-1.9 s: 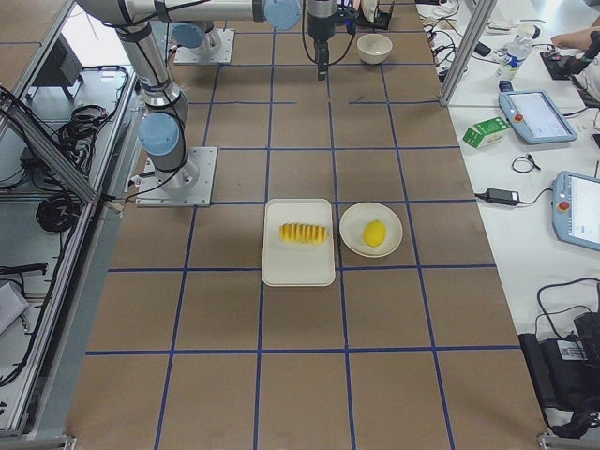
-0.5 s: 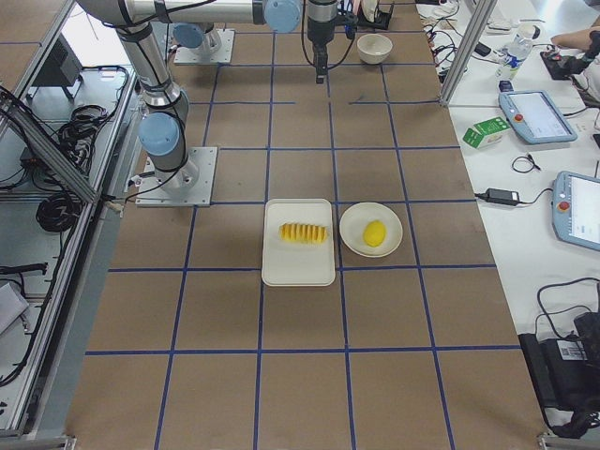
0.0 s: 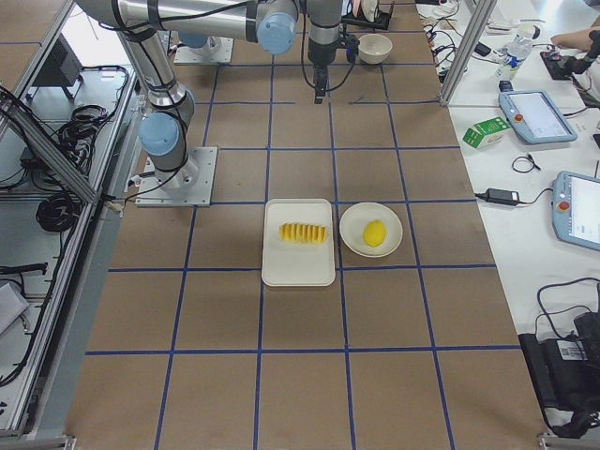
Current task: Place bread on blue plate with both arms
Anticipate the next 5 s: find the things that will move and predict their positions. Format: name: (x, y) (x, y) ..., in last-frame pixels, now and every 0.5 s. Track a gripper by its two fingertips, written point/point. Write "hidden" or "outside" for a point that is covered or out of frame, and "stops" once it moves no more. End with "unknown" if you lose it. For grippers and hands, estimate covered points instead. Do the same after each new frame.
ridged yellow bread: (303, 233) (303, 233) (303, 233) (303, 233) (303, 233) (303, 233) (303, 233) (304, 231) (309, 224) (314, 211) (318, 193)
blue plate: hidden hidden (333, 4) (333, 4) (333, 4) (333, 4) (333, 4) (332, 3) (328, 2) (333, 11) (341, 26)
right gripper: (319, 104)/(319, 98) (315, 139)/(315, 131) (312, 175)/(312, 165) (310, 202)/(310, 191) (308, 227)/(308, 216) (307, 241)/(307, 230) (307, 239)/(307, 230) (308, 236)/(308, 228) (312, 229)/(312, 221) (316, 214)/(316, 207) (320, 196)/(320, 189)

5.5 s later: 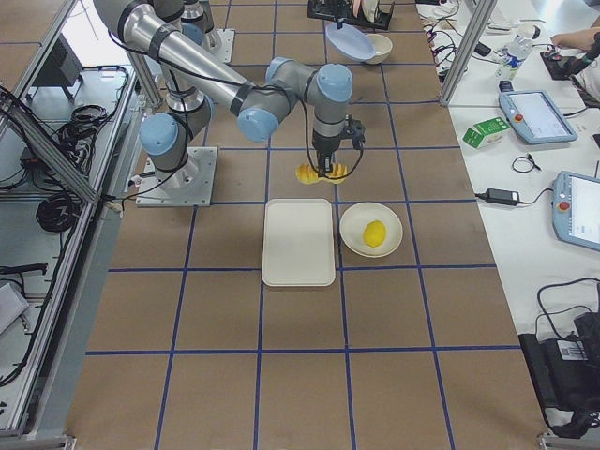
ridged yellow bread: (322, 173) (326, 146) (329, 135) (332, 126) (335, 116) (334, 107) (333, 99) stops
blue plate: (350, 42) (337, 79) (335, 86) (334, 91) (334, 95) stops
right gripper: (324, 176)/(324, 170) (329, 149)/(329, 144) (332, 138)/(332, 133) (335, 128)/(335, 123) (337, 119)/(337, 113) (336, 110)/(336, 105) (335, 101)/(335, 96) (334, 96)/(334, 91) (333, 100)/(333, 93) (338, 101)/(338, 94) (347, 101)/(347, 94)
left gripper: (338, 29)/(340, 26) (323, 66)/(325, 64) (322, 74)/(324, 71) (323, 80)/(325, 76) (324, 85)/(326, 81) (322, 69)/(324, 66) (320, 53)/(322, 50) (318, 40)/(321, 37) outside outside outside

